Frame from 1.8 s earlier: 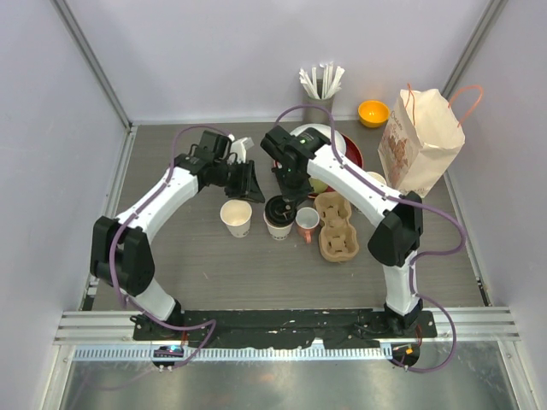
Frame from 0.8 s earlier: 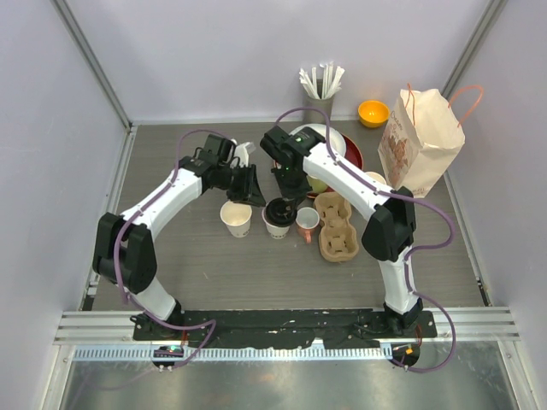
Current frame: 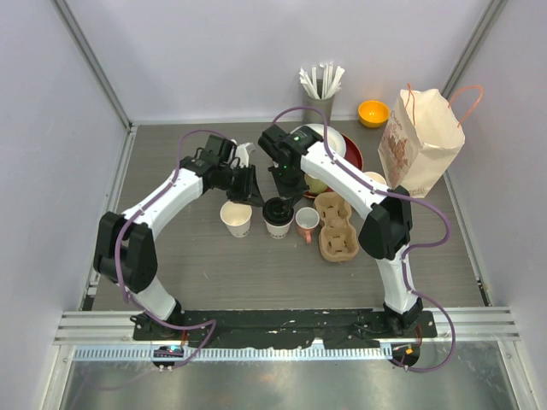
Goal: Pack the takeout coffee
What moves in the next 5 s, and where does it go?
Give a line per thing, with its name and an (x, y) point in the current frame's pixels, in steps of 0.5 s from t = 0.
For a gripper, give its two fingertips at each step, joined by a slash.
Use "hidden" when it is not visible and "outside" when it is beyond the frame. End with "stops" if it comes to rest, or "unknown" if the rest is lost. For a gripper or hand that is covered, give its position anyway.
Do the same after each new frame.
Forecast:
robot's right gripper: (289, 207)/(290, 207) (288, 209)/(289, 208) (290, 207)/(291, 207) (291, 206)/(292, 206) (291, 206)/(292, 206) (290, 208)/(291, 207) (283, 204)/(293, 202) (291, 214)/(302, 211) (287, 209)/(298, 206) (271, 214)/(282, 208) (269, 211)/(279, 206)

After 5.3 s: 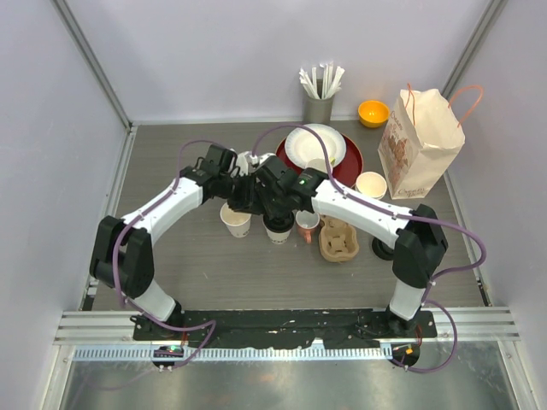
robot's right gripper: (271, 213)/(278, 209) (271, 213)/(278, 210) (273, 216)/(280, 213) (275, 217)/(282, 214) (272, 218)/(280, 215) (270, 216)/(278, 212) (279, 199)/(288, 196) (288, 207)/(295, 206) (290, 205)/(294, 204) (290, 204)/(298, 203) (291, 207)/(299, 205)

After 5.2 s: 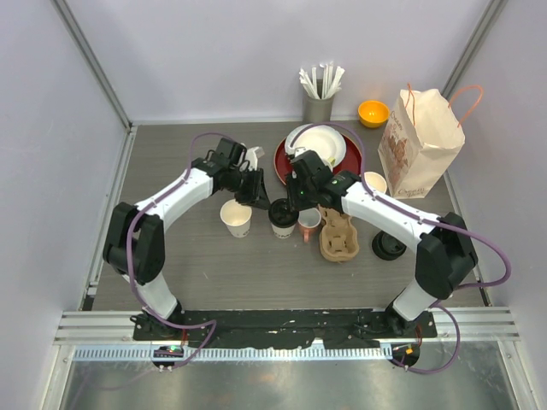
robot's left gripper: (267, 207)/(271, 207) (271, 209)/(271, 208) (271, 210)/(271, 210) (263, 209)/(267, 209) (258, 208)/(263, 208) (264, 204)/(267, 204) (264, 204)/(268, 204) (258, 199)/(262, 199) (261, 201)/(265, 200) stops
robot's right gripper: (289, 206)/(295, 205) (290, 206)/(294, 205) (290, 205)/(293, 205) (286, 206)/(289, 205) (279, 205)/(281, 204) (275, 205)/(276, 204) (271, 200)/(277, 193) (286, 196)/(298, 194) (286, 213)/(298, 213) (282, 215)/(293, 215) (286, 209)/(290, 209)

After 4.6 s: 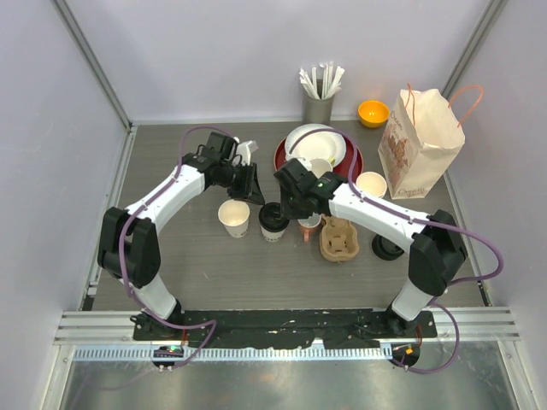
black coffee lid: (273, 217) (275, 214) (278, 213) (280, 213) (281, 213) (279, 211) (276, 208) (275, 206) (273, 207) stops
robot's left gripper: (261, 202)/(264, 202) (260, 206)/(263, 206) (262, 211)/(264, 210) (268, 210)/(268, 210) (271, 210)/(271, 210) (264, 206)/(265, 206) (257, 198)/(262, 197) (256, 194)/(261, 193) (237, 182)/(254, 181) (227, 176)/(243, 174) (225, 176)/(242, 175)
robot's right gripper: (284, 216)/(291, 216) (285, 208)/(289, 207) (286, 208)/(290, 207) (291, 208)/(294, 208) (294, 208)/(297, 207) (289, 207)/(292, 206) (286, 206)/(289, 205) (286, 202)/(288, 202) (285, 205)/(287, 205) (278, 205)/(289, 201) (305, 180)/(317, 178)

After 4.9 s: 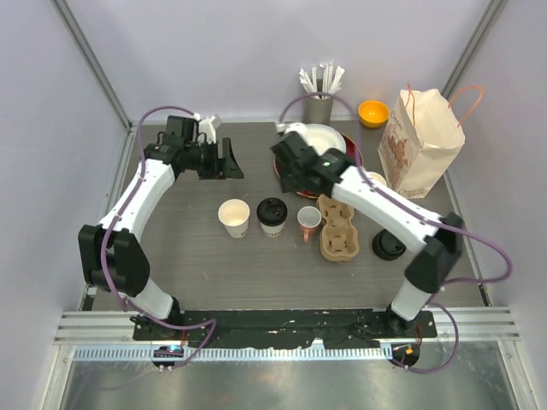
black coffee lid: (389, 243) (389, 243) (389, 243) (388, 243) (387, 242) (390, 238) (398, 210) (281, 197) (237, 206) (236, 208) (233, 210)
robot's left gripper: (226, 176)/(243, 175) (214, 180)/(231, 178) (211, 178)/(227, 176) (210, 178)/(225, 175) (210, 177)/(225, 174) (210, 178)/(225, 175) (209, 177)/(223, 174) (191, 178)/(206, 172) (184, 184)/(200, 179) stops
robot's right gripper: (289, 183)/(302, 180) (395, 222)/(409, 229) (400, 244)/(408, 252) (397, 245)/(403, 251) (400, 249)/(401, 250) (401, 246)/(402, 246) (409, 222)/(411, 223) (295, 174)/(297, 174) (247, 195)/(248, 194) (244, 200)/(245, 199) (241, 199)/(242, 198)

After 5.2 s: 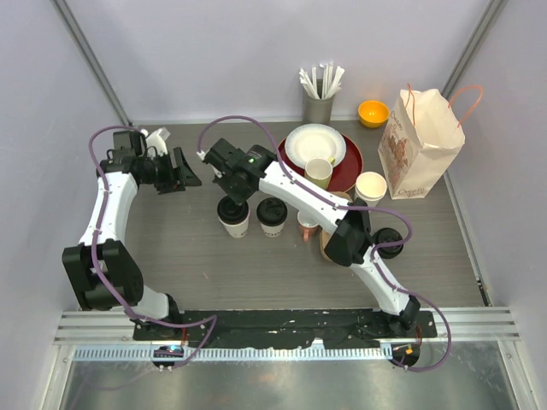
robot's left gripper: (185, 188)/(200, 182) (185, 188)/(200, 182) (197, 201)/(205, 197) (210, 207)/(216, 203) (218, 210)/(219, 210) (219, 213)/(220, 213) (208, 200)/(216, 199) (218, 227)/(220, 240) (215, 218)/(218, 227) (215, 222)/(218, 238) (229, 225)/(230, 238)

